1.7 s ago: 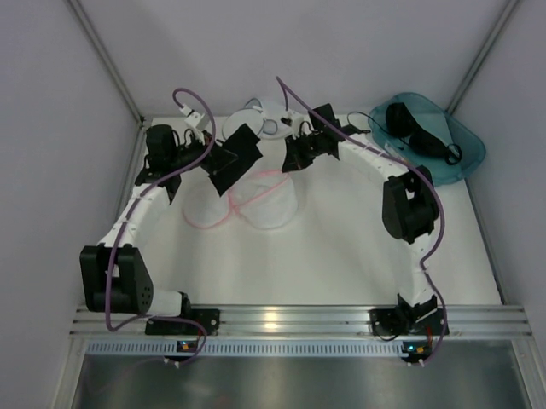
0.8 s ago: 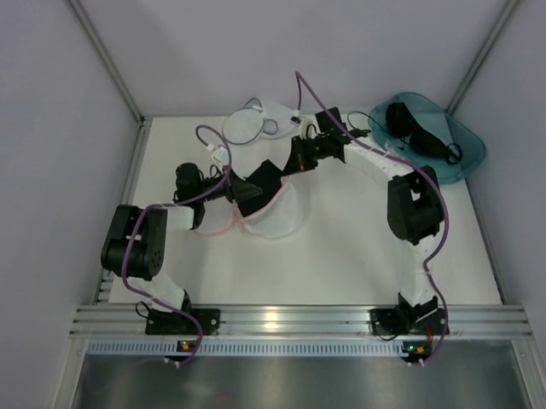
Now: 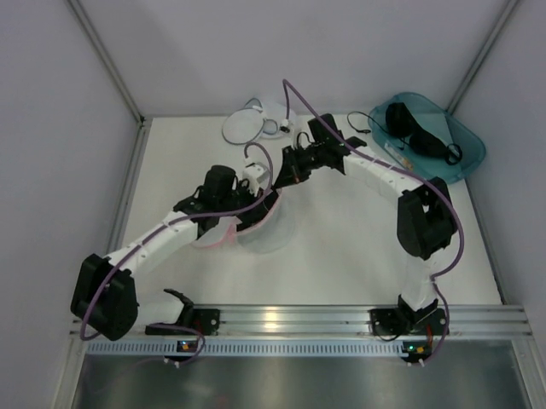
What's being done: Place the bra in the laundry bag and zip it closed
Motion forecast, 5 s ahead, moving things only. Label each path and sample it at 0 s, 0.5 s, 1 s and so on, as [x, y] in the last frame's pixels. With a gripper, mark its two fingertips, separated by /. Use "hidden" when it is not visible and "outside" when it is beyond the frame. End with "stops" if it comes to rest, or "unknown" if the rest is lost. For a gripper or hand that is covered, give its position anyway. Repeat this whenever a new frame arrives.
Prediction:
black bra: [258, 211] hidden hidden [258, 229] [261, 232] [265, 236] [271, 243] [269, 232] [275, 233] [282, 233] [284, 235]
pink-trimmed mesh laundry bag: [251, 223] [232, 235] [234, 233] [237, 233] [243, 234] [251, 235] [257, 240] [256, 236] [260, 236] [267, 235] [268, 233]
robot's left gripper: [269, 214]/[269, 214] [256, 227]/[257, 228] [260, 228]/[261, 229] [258, 222]/[268, 232] [233, 208]/[245, 215] [239, 218]/[239, 218] [241, 224]/[241, 224] [241, 209]/[246, 210] [199, 216]/[213, 217] [204, 240]/[216, 238] [221, 241]/[223, 240]
robot's right gripper: [274, 187]/[274, 187] [277, 197]/[277, 197] [280, 208]/[280, 208] [280, 209]/[280, 209] [281, 209]/[281, 209] [284, 212]/[284, 212] [293, 219]/[293, 219] [295, 210]/[295, 210] [301, 209]/[301, 209] [313, 215]/[313, 215] [315, 219]/[315, 219]

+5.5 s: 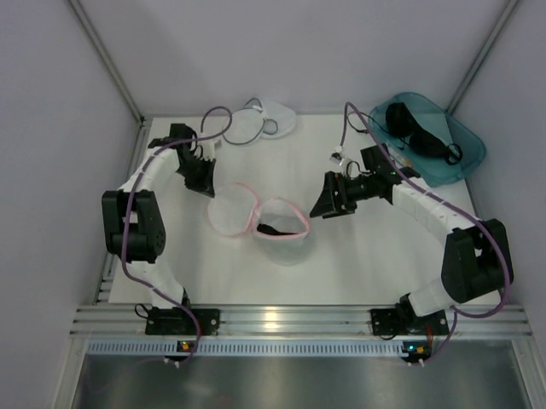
black bra: [276, 233] [281, 239] [286, 240] [290, 241] [286, 247] [284, 250] [282, 249] [281, 248] [281, 245] hidden hidden
pink-trimmed mesh laundry bag: [264, 222] [280, 222] [294, 237] [295, 240] [293, 247] [292, 248] [290, 248] [288, 246] stops
robot's left gripper: [214, 196]/[214, 196] [253, 162]/[253, 162] [292, 192]/[292, 192] [297, 229]/[297, 229] [285, 239]/[285, 239] [276, 242]/[276, 242] [272, 244]/[272, 244] [269, 244]/[269, 244] [247, 216]/[254, 241] [248, 223]/[261, 232] [259, 228]/[268, 228]
robot's right gripper: [311, 215]/[323, 216] [329, 173]/[341, 176] [326, 177]/[335, 184] [318, 206]/[324, 214] [316, 229]/[317, 237] [314, 234]/[318, 242] [311, 232]/[313, 237] [305, 233]/[305, 233] [307, 230]/[308, 230] stops

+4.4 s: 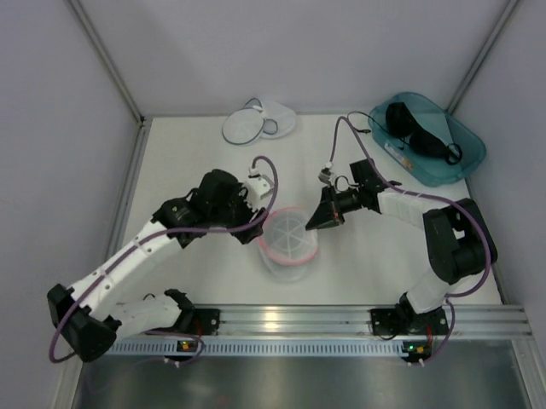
pink-trimmed mesh laundry bag: [288, 244] [287, 243] [287, 242] [289, 241] [290, 240] [287, 240] [282, 242] [281, 242] [280, 241] stops
robot's left gripper: [250, 217]/[262, 232] [259, 228]/[268, 228] [259, 232]/[269, 230] [272, 232]/[276, 229] [275, 227]/[275, 227] [263, 231]/[263, 231] [259, 234]/[259, 234] stops
robot's right gripper: [306, 228]/[306, 228] [306, 228]/[306, 228] [305, 227]/[306, 227] [306, 226]/[306, 226] [307, 223]/[311, 227] [307, 223]/[313, 229] [304, 219]/[310, 224] [302, 211]/[309, 216] [295, 219]/[301, 224] [296, 212]/[304, 217] [291, 219]/[294, 222]

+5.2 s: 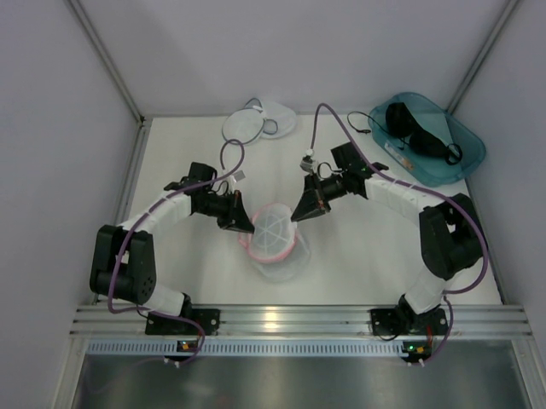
robot's left gripper: [255, 231]/[255, 231] [239, 205]/[246, 209] [297, 209]/[297, 224] [318, 244]/[315, 253] [313, 238]/[310, 248] [310, 236]/[307, 247] [304, 235]/[300, 247] [301, 239]/[301, 239] [302, 245]/[302, 245] [307, 251]/[305, 257] [306, 231]/[304, 238]

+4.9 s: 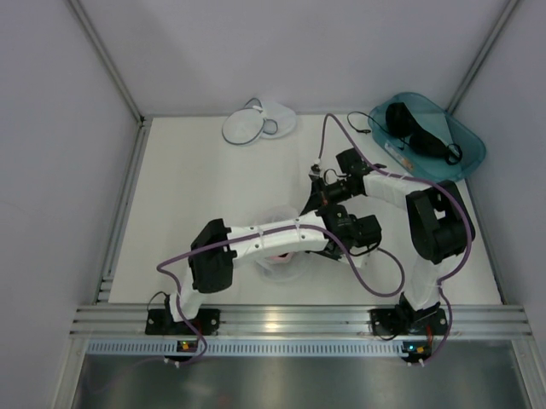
black bra: [279, 249] [279, 248] [278, 248] [278, 249] hidden hidden [280, 257] [281, 262] [278, 261] stops
pink-trimmed mesh laundry bag: [279, 243] [279, 243] [278, 243] [278, 245] [279, 247] [280, 249] [279, 253] [276, 257] stops
robot's left gripper: [307, 233]/[305, 240] [306, 229]/[304, 237] [306, 233]/[303, 240] [302, 233]/[302, 234] [303, 237]/[303, 237] [307, 248]/[307, 248] [295, 239]/[295, 243] [299, 212]/[304, 231] [240, 203]/[254, 208] [231, 220]/[245, 225] [252, 231]/[264, 231]
robot's right gripper: [299, 221]/[299, 221] [299, 221]/[299, 221] [299, 221]/[299, 221] [299, 220]/[299, 220] [298, 221]/[298, 221] [294, 206]/[301, 214] [319, 222]/[324, 228] [329, 226]/[332, 228] [305, 233]/[313, 231] [286, 234]/[298, 236] [283, 236]/[293, 239]

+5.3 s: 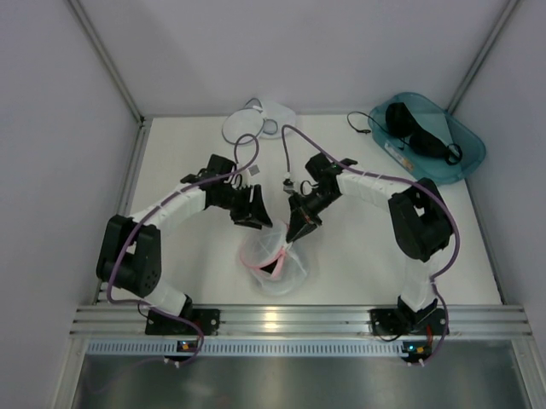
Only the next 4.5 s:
pink-trimmed mesh laundry bag: [274, 256] [273, 255] [272, 255] [273, 255] [273, 254] [273, 254] [274, 253] [284, 242] [278, 253] [277, 255]
robot's left gripper: [262, 227]/[272, 224] [264, 199]/[269, 208] [285, 241]/[282, 253] [286, 252]/[281, 262] [286, 250]/[282, 259] [285, 252]/[285, 253] [281, 255]/[281, 255] [276, 266]/[276, 266] [286, 254]/[286, 254] [296, 247]/[296, 247]
robot's right gripper: [287, 242]/[288, 242] [288, 238]/[288, 238] [288, 239]/[288, 239] [288, 239]/[288, 239] [288, 239]/[288, 239] [287, 239]/[287, 240] [288, 238]/[288, 239] [288, 219]/[289, 220] [298, 218]/[303, 222] [295, 230]/[299, 235]

